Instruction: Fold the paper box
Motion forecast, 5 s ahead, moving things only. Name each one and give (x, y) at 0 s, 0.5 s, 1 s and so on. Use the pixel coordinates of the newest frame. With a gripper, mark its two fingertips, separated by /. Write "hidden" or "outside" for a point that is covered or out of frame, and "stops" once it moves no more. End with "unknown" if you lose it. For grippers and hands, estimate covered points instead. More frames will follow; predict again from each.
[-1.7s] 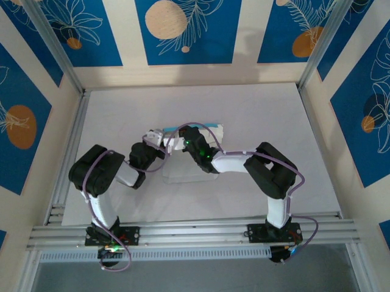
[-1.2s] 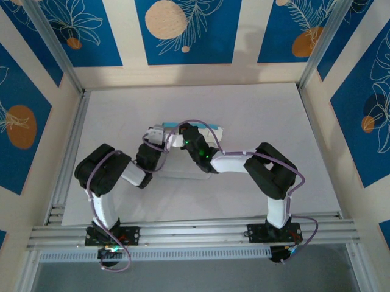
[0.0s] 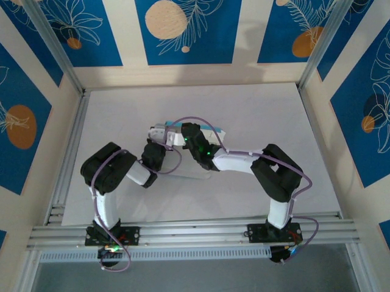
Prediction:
blue and white paper box: (188, 148) (194, 157) (203, 161) (208, 163) (209, 163) (210, 164) (211, 164) (211, 164) (212, 164) stops
robot's left gripper: (166, 127)/(167, 127) (174, 134)/(174, 134) (183, 135)/(183, 135) (185, 139)/(186, 140) (188, 140)/(188, 140) (189, 140)/(189, 140) (190, 141)/(190, 141) (189, 140)/(191, 141) (187, 142)/(191, 143) (185, 141)/(191, 143) (192, 142)/(193, 142)
robot's right gripper: (183, 127)/(183, 126) (190, 138)/(190, 132) (193, 152)/(195, 139) (202, 143)/(207, 136) (205, 134)/(205, 134) (195, 135)/(196, 135) (191, 136)/(191, 137) stops

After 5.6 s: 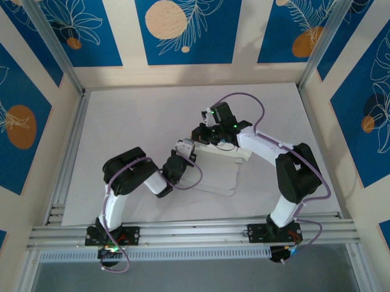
robot's right gripper: (191, 138)/(191, 139) (219, 122)/(225, 125) (237, 135)/(243, 141) (234, 138)/(240, 144) (230, 137)/(234, 144) (229, 137)/(230, 141) (229, 138)/(230, 138) (230, 139)/(230, 139) (230, 140)/(231, 142) (235, 131)/(241, 138) (238, 163)/(240, 164)

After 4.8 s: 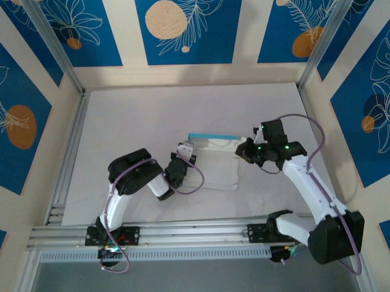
robot's right gripper: (236, 153)/(238, 154) (242, 157)/(244, 159) (237, 147)/(242, 150) (236, 146)/(243, 149) (230, 144)/(233, 146) (233, 146)/(234, 146) (241, 152)/(241, 152) (243, 153)/(243, 153) (241, 152)/(241, 152) (233, 148)/(233, 148) (235, 149)/(235, 149)

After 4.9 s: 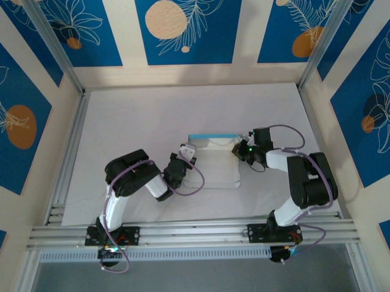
robot's right gripper: (233, 151)/(233, 151) (243, 151)/(243, 152) (242, 152)/(242, 152) (235, 148)/(235, 148) (230, 151)/(230, 151) (230, 149)/(232, 150) (250, 143)/(252, 144) (254, 136)/(254, 136) (235, 141)/(236, 141) (238, 145)/(240, 145) (251, 137)/(256, 138)

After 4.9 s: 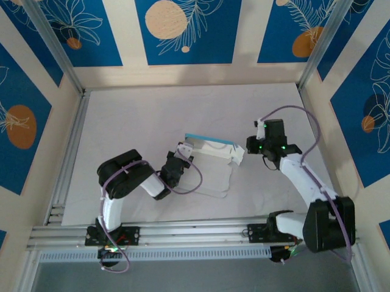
blue and white paper box: (208, 164) (208, 164) (206, 164) (206, 164) (205, 164) (204, 163) (201, 161) (200, 160) stops
robot's left gripper: (185, 142)/(185, 142) (186, 142)/(186, 142) (186, 143)/(186, 143) (177, 140)/(188, 144) (179, 138)/(190, 143) (184, 135)/(187, 136) (183, 133)/(183, 133) (182, 132)/(182, 132) stops
robot's right gripper: (249, 142)/(251, 142) (230, 139)/(240, 141) (228, 146)/(235, 147) (228, 145)/(234, 145) (228, 144)/(234, 145) (228, 145)/(233, 145) (223, 142)/(231, 142) (243, 136)/(250, 136) (230, 149)/(235, 148) (224, 150)/(231, 147) (221, 149)/(228, 145)

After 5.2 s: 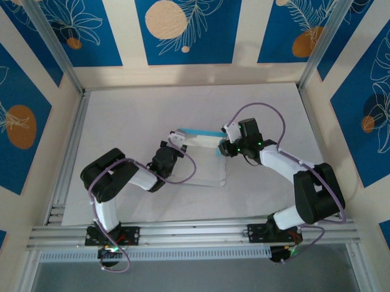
robot's left gripper: (180, 132)/(180, 132) (178, 132)/(178, 132) (176, 131)/(176, 131) (174, 132)/(174, 132) (171, 133)/(172, 134) stops
robot's right gripper: (220, 147)/(227, 143) (220, 141)/(223, 139) (217, 136)/(220, 134) (217, 134)/(218, 133) (217, 142)/(218, 141) (218, 140)/(219, 139) (214, 144)/(218, 142) (214, 148)/(218, 146) stops

